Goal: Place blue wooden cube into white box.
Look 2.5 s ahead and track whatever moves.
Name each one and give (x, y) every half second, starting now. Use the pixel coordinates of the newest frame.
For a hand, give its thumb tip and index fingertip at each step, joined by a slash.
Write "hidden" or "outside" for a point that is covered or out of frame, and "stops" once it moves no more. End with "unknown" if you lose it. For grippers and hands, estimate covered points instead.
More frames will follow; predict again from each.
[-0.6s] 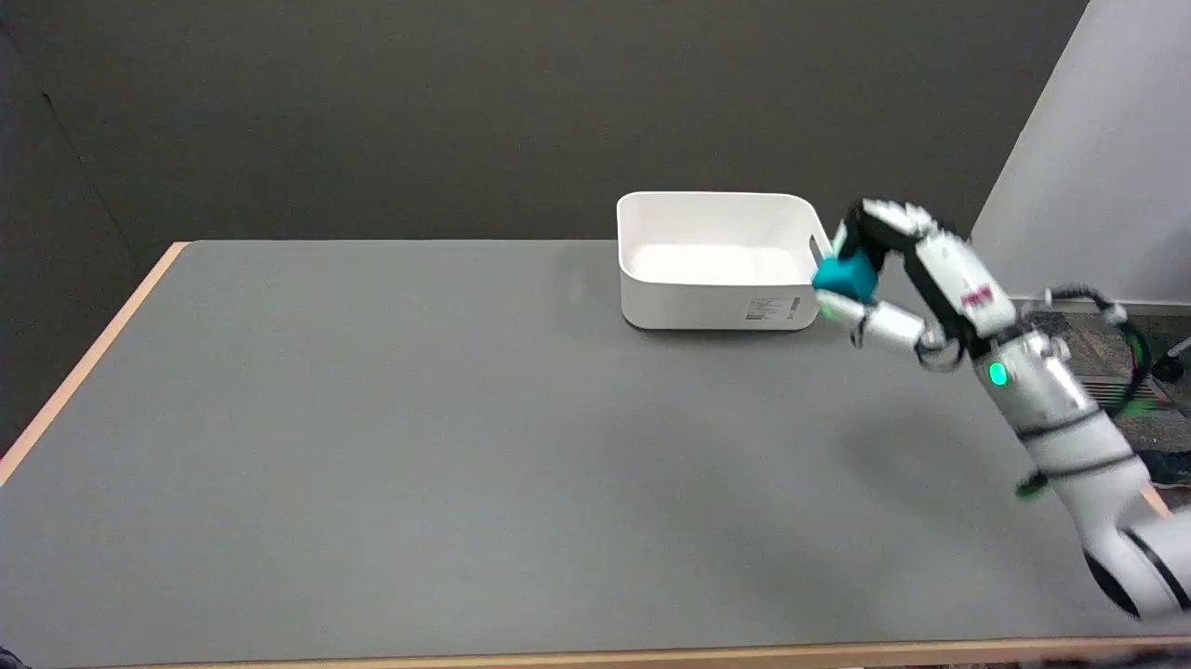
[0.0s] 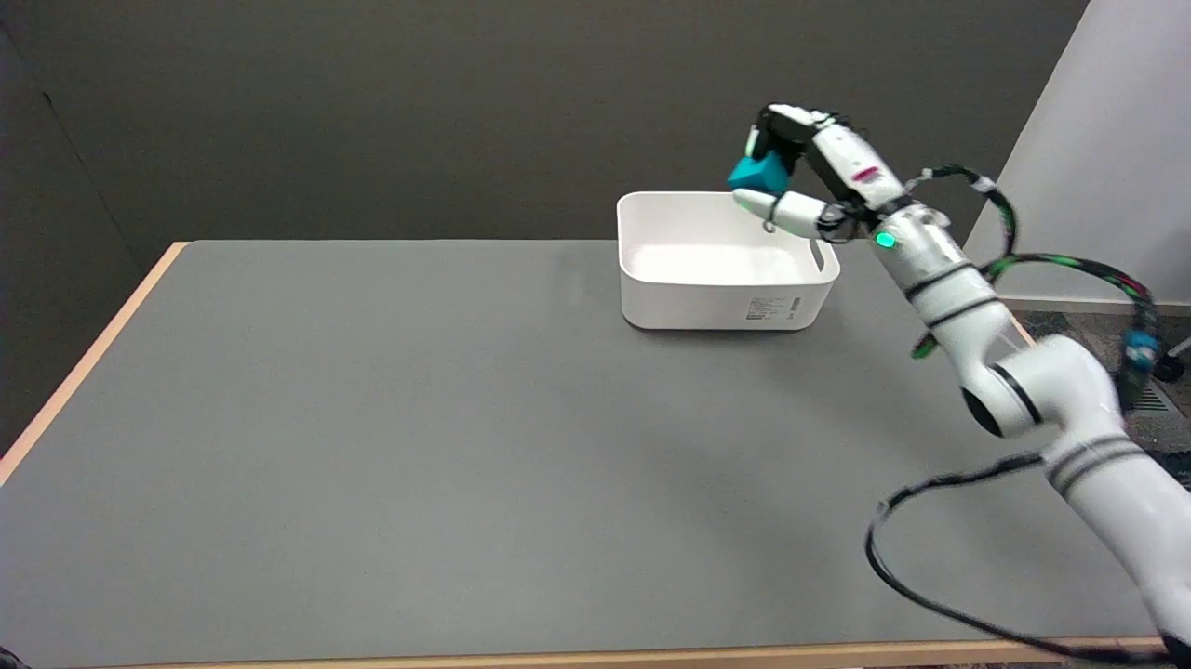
blue wooden cube: (759, 177) hidden hidden hidden hidden (713, 295)
robot hand: (735, 193)/(752, 152) (724, 218)/(737, 170) (714, 243)/(722, 187) (719, 248)/(724, 194) (748, 224)/(752, 186) (778, 199)/(780, 178)

